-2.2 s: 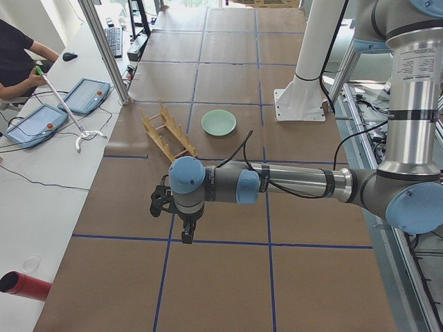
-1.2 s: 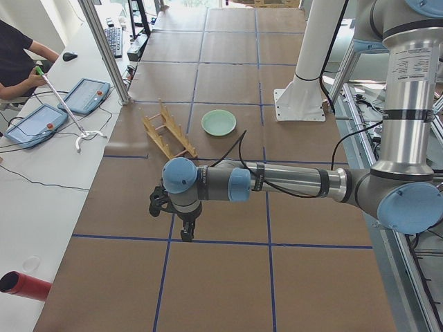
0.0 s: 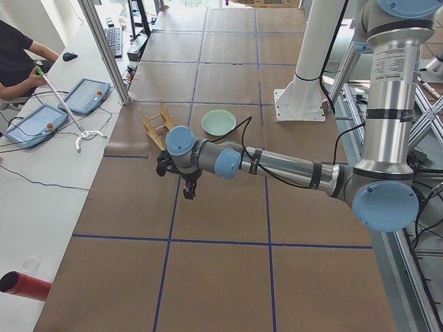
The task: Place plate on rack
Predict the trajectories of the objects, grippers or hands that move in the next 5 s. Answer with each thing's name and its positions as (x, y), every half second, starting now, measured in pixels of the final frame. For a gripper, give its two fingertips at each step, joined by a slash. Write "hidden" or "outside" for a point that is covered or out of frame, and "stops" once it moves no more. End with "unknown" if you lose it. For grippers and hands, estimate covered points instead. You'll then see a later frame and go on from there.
light green plate: (219, 122) (219, 122) (219, 122) (219, 122) (219, 122) (220, 122) (210, 113) (194, 97) (177, 82) (162, 79) (147, 83)
robot gripper: (188, 199)/(192, 195) (199, 167)/(202, 163) (210, 134)/(211, 131) (218, 112)/(218, 110) (219, 113)/(220, 111) (220, 114)/(221, 112) (211, 103)/(211, 101) (194, 86)/(195, 84) (178, 69)/(178, 66) (163, 66)/(162, 64) (148, 72)/(147, 69)

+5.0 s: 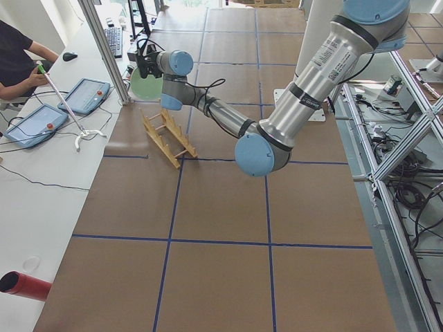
light green plate: (147, 83) (148, 90) (149, 96) (149, 102) (148, 107) (150, 108) stops
robot gripper: (148, 71)/(147, 69) (149, 78)/(148, 76) (150, 85)/(149, 83) (150, 91)/(149, 89) (149, 96)/(148, 94) (152, 98)/(151, 95) (157, 99)/(154, 95) (160, 109)/(157, 105) (159, 145)/(159, 141) (162, 180)/(165, 176) (173, 215)/(175, 211)

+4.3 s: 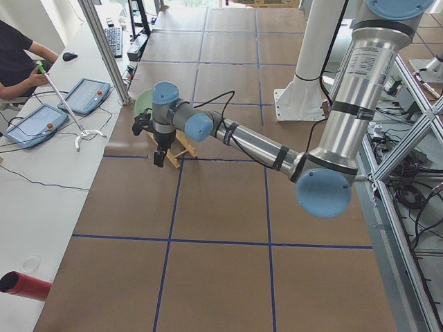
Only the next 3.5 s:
robot gripper: (158, 167)/(161, 163) (169, 202)/(171, 197) (180, 236)/(182, 232) (189, 252)/(191, 247) (194, 252)/(196, 247) stops

